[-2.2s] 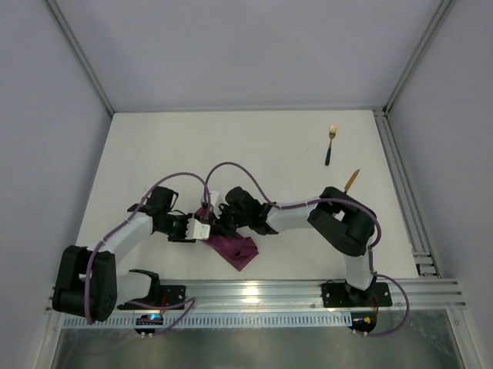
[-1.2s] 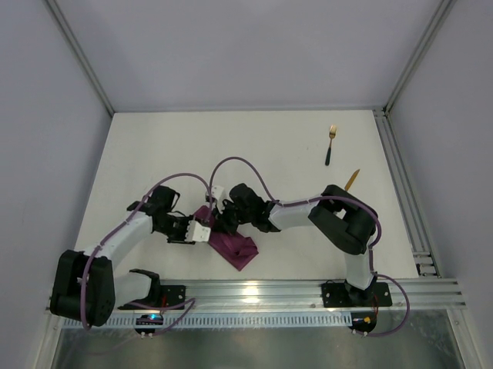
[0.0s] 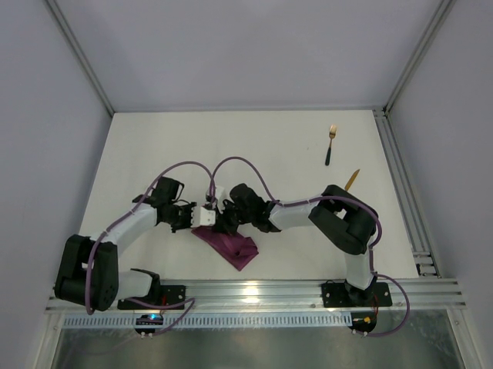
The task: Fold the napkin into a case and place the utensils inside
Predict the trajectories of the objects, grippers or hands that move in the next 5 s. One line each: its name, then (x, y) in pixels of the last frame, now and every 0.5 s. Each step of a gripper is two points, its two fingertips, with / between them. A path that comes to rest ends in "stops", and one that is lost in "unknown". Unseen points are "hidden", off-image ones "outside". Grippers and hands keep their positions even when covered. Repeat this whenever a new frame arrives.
purple cloth napkin: (226, 239) (224, 237) (224, 238) (224, 239) (224, 240) (224, 241) (222, 242) (219, 243) (218, 243) (219, 241) (218, 233)
robot's left gripper: (194, 225)/(194, 225) (193, 219)/(193, 225) (199, 208)/(199, 221) (202, 215)/(199, 229) (199, 223)/(199, 223) (197, 223)/(197, 223) (194, 225)/(194, 225) (190, 231)/(190, 231) (188, 234)/(188, 234) (187, 237)/(187, 237) (189, 241)/(189, 241)
robot's right gripper: (213, 230)/(213, 230) (212, 223)/(212, 223) (213, 226)/(213, 226) (214, 229)/(214, 229) (213, 229)/(213, 228) (222, 235)/(228, 225) (237, 255)/(248, 246) (243, 254)/(255, 250) (240, 256)/(249, 254) (248, 251)/(249, 251) (253, 227)/(253, 227)

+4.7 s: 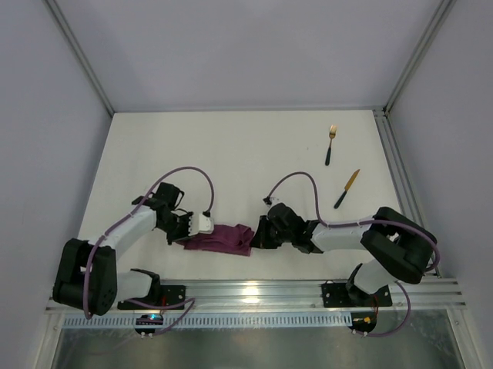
purple cloth napkin: (220, 239) (217, 228) (217, 225) stops
robot's left gripper: (188, 240)/(188, 240) (189, 242)/(189, 242) (190, 243)/(190, 243) (190, 243)/(190, 243) (190, 243)/(190, 243) (195, 234)/(195, 237) (216, 239)/(215, 246) (228, 235)/(226, 243) (231, 230)/(229, 238) (229, 234)/(228, 239) (232, 231)/(231, 237)
robot's right gripper: (251, 244)/(251, 244) (250, 220)/(250, 220) (252, 211)/(253, 211) (246, 210)/(254, 208) (236, 214)/(243, 211) (244, 215)/(244, 215) (243, 211)/(243, 211) stops

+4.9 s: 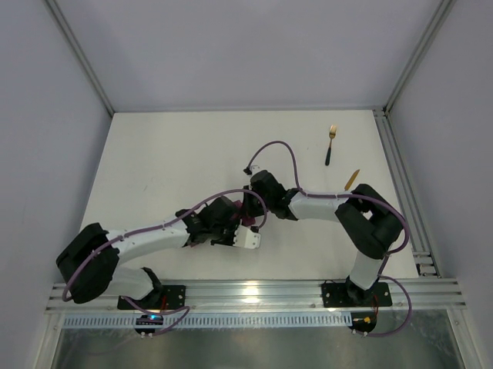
purple cloth napkin: (219, 224) (219, 224) (219, 224) (219, 224) (219, 224) (219, 224) (219, 223) (219, 221) (217, 216) stops
robot's left gripper: (232, 232)/(231, 237) (230, 233)/(230, 238) (231, 232)/(231, 234) (234, 233)/(233, 238) (234, 230)/(234, 236) (235, 231)/(235, 231) (234, 230)/(234, 230) (230, 242)/(229, 246) (200, 217)/(201, 224) (201, 212)/(201, 223) (205, 214)/(202, 230)

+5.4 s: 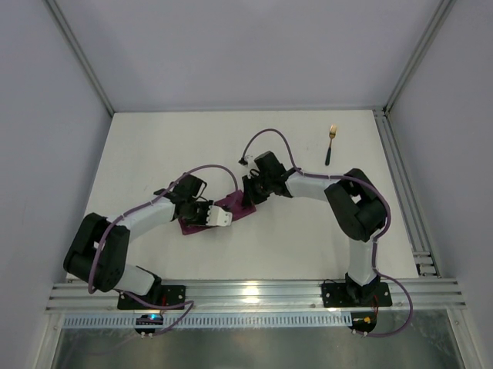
robot's right gripper: (243, 205)/(243, 205) (241, 206)/(250, 202) (235, 220)/(243, 209) (215, 225)/(223, 212) (218, 229)/(227, 215) (219, 233)/(228, 218) (219, 235)/(228, 219) (210, 228)/(220, 211) (211, 219)/(216, 212) (210, 223)/(216, 213) (210, 225)/(216, 216)

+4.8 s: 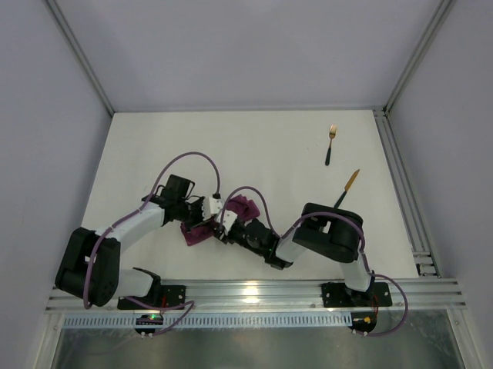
robot's left gripper: (209, 224)/(209, 224) (208, 224)/(208, 224) (209, 223)/(209, 223) (210, 223)/(210, 223) (207, 222)/(208, 227) (200, 219)/(200, 223) (195, 209)/(197, 218) (197, 215)/(197, 225) (200, 214)/(198, 226) (203, 215)/(203, 215) (200, 207)/(200, 207)

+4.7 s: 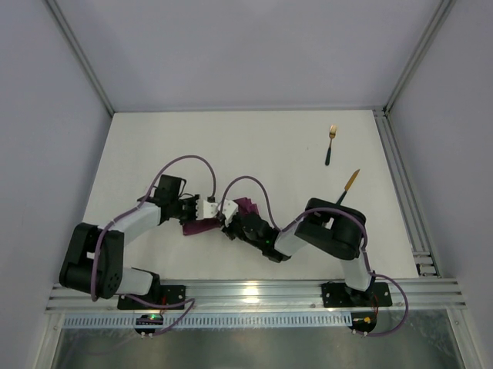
purple cloth napkin: (220, 216) (219, 212) (218, 208) (216, 206) (212, 205) (211, 203) (212, 202) (212, 202) (209, 204) stops
robot's left gripper: (202, 214)/(202, 214) (199, 204)/(199, 204) (199, 205)/(199, 205) (200, 207)/(200, 207) (201, 210)/(201, 210) (198, 210)/(198, 210) (197, 206)/(197, 206) (198, 208)/(198, 208) (197, 207)/(197, 208) (195, 217)/(195, 219) (198, 218)/(198, 220)
robot's right gripper: (214, 220)/(215, 218) (214, 215)/(215, 214) (196, 214)/(196, 214) (199, 215)/(199, 215) (205, 212)/(205, 212) (201, 207)/(201, 207) (200, 213)/(200, 213) (196, 214)/(196, 214) (194, 212)/(194, 212) (210, 214)/(210, 214) (222, 213)/(224, 214)

